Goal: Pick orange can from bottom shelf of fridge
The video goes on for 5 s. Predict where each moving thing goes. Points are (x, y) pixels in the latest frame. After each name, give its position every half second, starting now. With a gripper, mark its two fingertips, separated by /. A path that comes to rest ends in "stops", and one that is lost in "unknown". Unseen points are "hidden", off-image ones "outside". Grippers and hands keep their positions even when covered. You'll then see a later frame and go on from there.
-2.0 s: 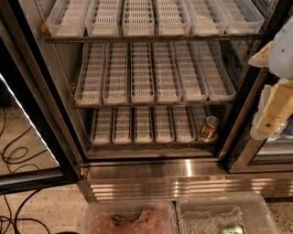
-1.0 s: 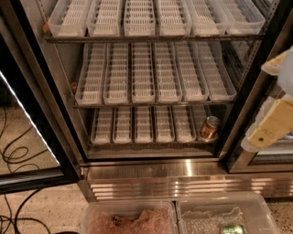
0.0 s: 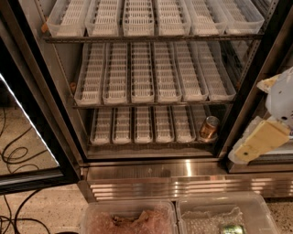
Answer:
yellow-fingered gripper: (231, 158)/(257, 85) (207, 184)/(246, 122) (195, 194)/(240, 138) (192, 193)/(239, 143) (184, 211)/(236, 166) (176, 229)/(233, 188) (175, 223)/(233, 184) (175, 203)/(237, 185) (181, 188)/(244, 188) (180, 184)/(242, 185) (180, 180)/(240, 181)

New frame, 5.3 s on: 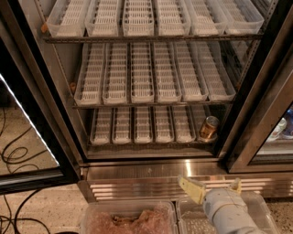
yellow-fingered gripper: (179, 178)/(239, 179) (177, 177)/(236, 180) (171, 167)/(227, 173) (168, 156)/(222, 165) (176, 150)/(233, 163) (174, 156)/(227, 169) (171, 161)/(221, 175) (168, 167)/(216, 182) (167, 168)/(214, 182) (168, 165)/(214, 179) (168, 163)/(215, 176)

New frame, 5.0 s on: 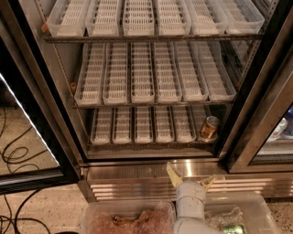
yellow-fingered gripper: (168, 163)/(215, 176) (169, 159)/(216, 171) (170, 157)/(217, 168) (171, 150)/(215, 160) (172, 143)/(213, 152) (171, 141)/(215, 151) (175, 136)/(213, 145) (178, 133)/(214, 142) (180, 131)/(214, 140) (179, 130)/(216, 142) (179, 129)/(218, 144)

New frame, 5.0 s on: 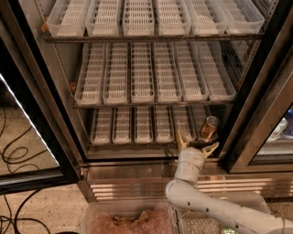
yellow-fingered gripper: (179, 129)/(218, 144) (183, 125)/(220, 140) (187, 122)/(220, 137) (192, 121)/(219, 134) (193, 121)/(218, 133) (196, 120)/(221, 132) (198, 119)/(222, 132) (199, 121)/(221, 131) stops

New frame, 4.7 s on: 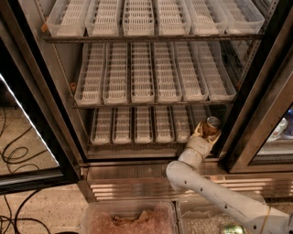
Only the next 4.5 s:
orange can: (210, 128) (210, 127) (210, 129) (210, 135) (208, 135) (203, 139) (195, 152) (196, 171) (198, 184) (189, 191)
yellow-fingered gripper: (201, 122)/(220, 131) (200, 120)/(221, 129) (200, 124)/(221, 131) (199, 131)/(221, 134) (196, 133)/(220, 134) (191, 137)/(214, 136) (184, 152)/(206, 147) (184, 172)/(207, 166) (185, 186)/(207, 178) (176, 195)/(198, 183)

